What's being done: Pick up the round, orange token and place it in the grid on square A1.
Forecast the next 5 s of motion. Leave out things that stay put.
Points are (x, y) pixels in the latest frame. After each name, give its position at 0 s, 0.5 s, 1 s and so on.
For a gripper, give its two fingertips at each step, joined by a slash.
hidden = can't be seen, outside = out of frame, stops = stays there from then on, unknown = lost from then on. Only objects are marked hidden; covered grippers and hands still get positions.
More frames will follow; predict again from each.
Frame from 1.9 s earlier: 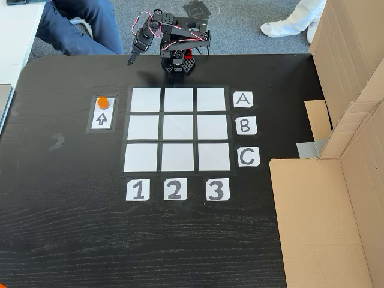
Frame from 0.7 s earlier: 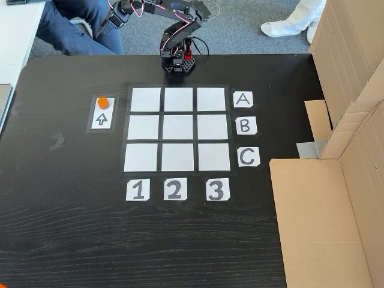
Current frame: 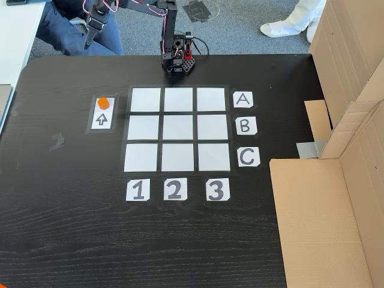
gripper: (89, 38)/(85, 50) (91, 58)/(89, 70) (95, 75)/(96, 87) (100, 89)/(102, 101) (103, 94)/(106, 106) (102, 96)/(104, 108) (102, 96)/(103, 108) (102, 97)/(104, 109) (101, 98)/(104, 110) (102, 98)/(104, 109) (102, 98)/(103, 104)

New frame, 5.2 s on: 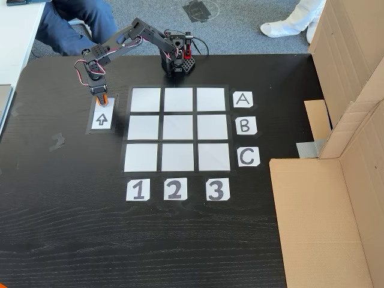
round orange token: (102, 100) (95, 87) (100, 71) (116, 72) (126, 78) (137, 85) (144, 90) (145, 92) stops
gripper: (102, 98)/(103, 104) (90, 87)/(91, 93) (99, 69)/(100, 75) (120, 72)/(123, 78) (137, 76)/(141, 82) (141, 84)/(145, 89) (145, 90)/(149, 95) (146, 93)/(150, 98) (144, 94)/(148, 99) stops

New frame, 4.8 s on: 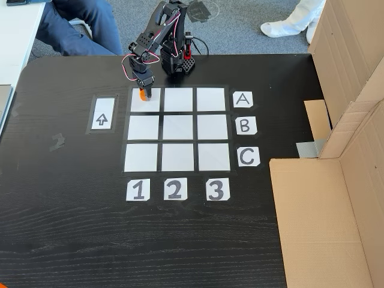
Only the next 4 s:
gripper: (143, 94)/(147, 99) (142, 93)/(150, 103) (135, 90)/(143, 100) (118, 69)/(123, 80) (106, 35)/(107, 45) (114, 17)/(113, 28) (128, 42)/(125, 52) (128, 50)/(125, 60) (131, 55)/(128, 65)

